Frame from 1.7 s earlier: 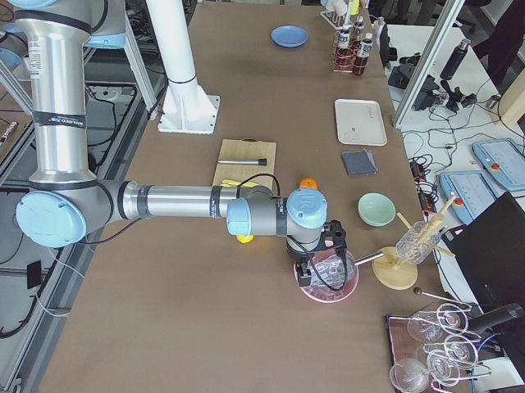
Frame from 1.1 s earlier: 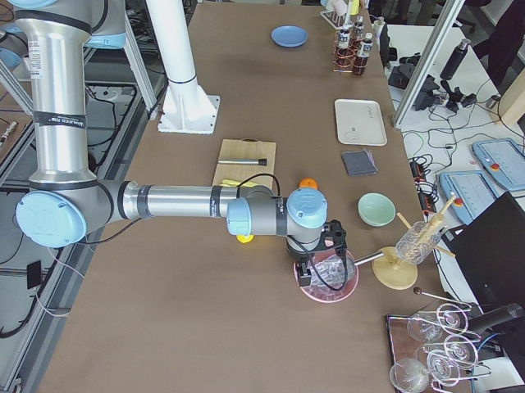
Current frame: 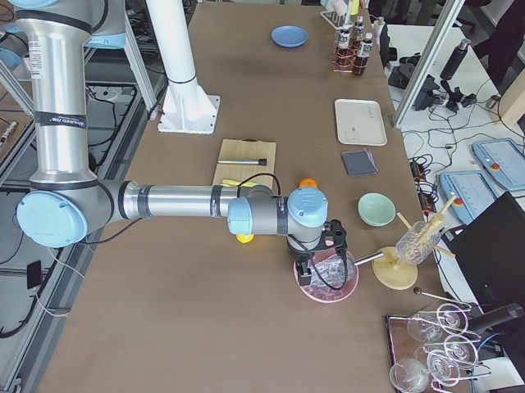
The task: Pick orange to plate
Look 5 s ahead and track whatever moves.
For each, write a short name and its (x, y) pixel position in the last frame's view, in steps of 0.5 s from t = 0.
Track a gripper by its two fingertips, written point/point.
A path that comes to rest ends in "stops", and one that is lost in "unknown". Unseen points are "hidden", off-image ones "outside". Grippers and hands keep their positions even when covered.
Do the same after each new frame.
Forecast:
robot's left gripper: outside outside outside/(285, 0) outside/(286, 2) (297, 7)/(293, 12) (296, 15)/(292, 21) (295, 22)/(291, 28) (294, 24)/(290, 29) (293, 25)/(290, 30) stops

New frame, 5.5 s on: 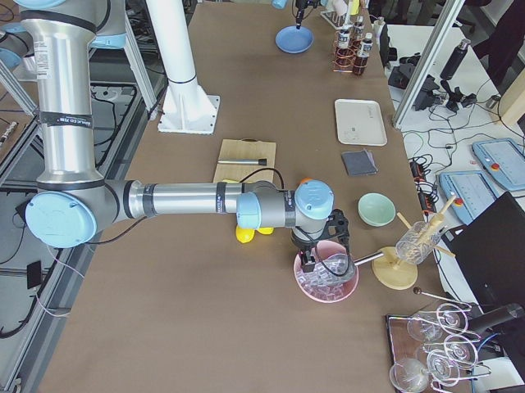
blue plate: (294, 39) (300, 46) (302, 62) (294, 97) (287, 111) (286, 113) stops
orange: (308, 188) (308, 188) (308, 188) (308, 188) (308, 188) (308, 188) (308, 188) (305, 173) (299, 145) (294, 117) (288, 110)
robot's left gripper: (296, 29)/(296, 29) (304, 34)/(304, 34) (298, 61)/(298, 62) (288, 90)/(288, 90) (282, 101)/(282, 101) (281, 101)/(281, 103) (282, 97)/(282, 103) (283, 96)/(283, 102) (293, 79)/(293, 84) (306, 59)/(306, 64) (309, 50)/(308, 55)
robot's right gripper: (298, 239)/(304, 267) (311, 208)/(318, 234) (315, 175)/(319, 197) (313, 168)/(317, 188) (311, 172)/(315, 191) (310, 174)/(314, 192) (309, 180)/(314, 198) (311, 179)/(314, 193) (312, 136)/(312, 149) (297, 106)/(295, 117) (289, 108)/(288, 118)

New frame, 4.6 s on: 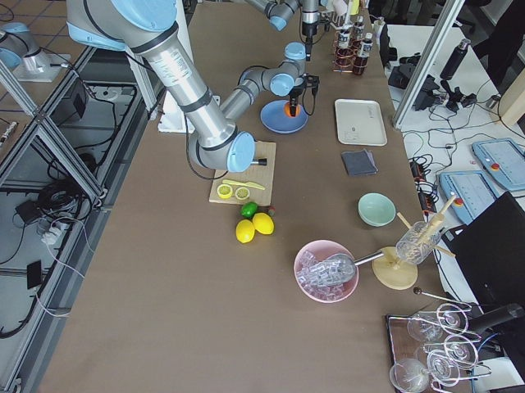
orange: (292, 109) (287, 111) (281, 113) (276, 115) stops
robot's left gripper: (308, 55)/(307, 61) (309, 49)/(308, 54) (310, 47)/(309, 52) (310, 46)/(309, 51) (311, 35)/(309, 39) (310, 13)/(307, 18) outside/(299, 3) outside/(297, 1) stops
robot's right gripper: (293, 105)/(292, 116) (288, 108)/(287, 119) (283, 111)/(282, 121) (281, 109)/(280, 122) (298, 118)/(296, 133) (311, 171)/(314, 192) (292, 237)/(299, 264) (286, 261)/(292, 290) stops

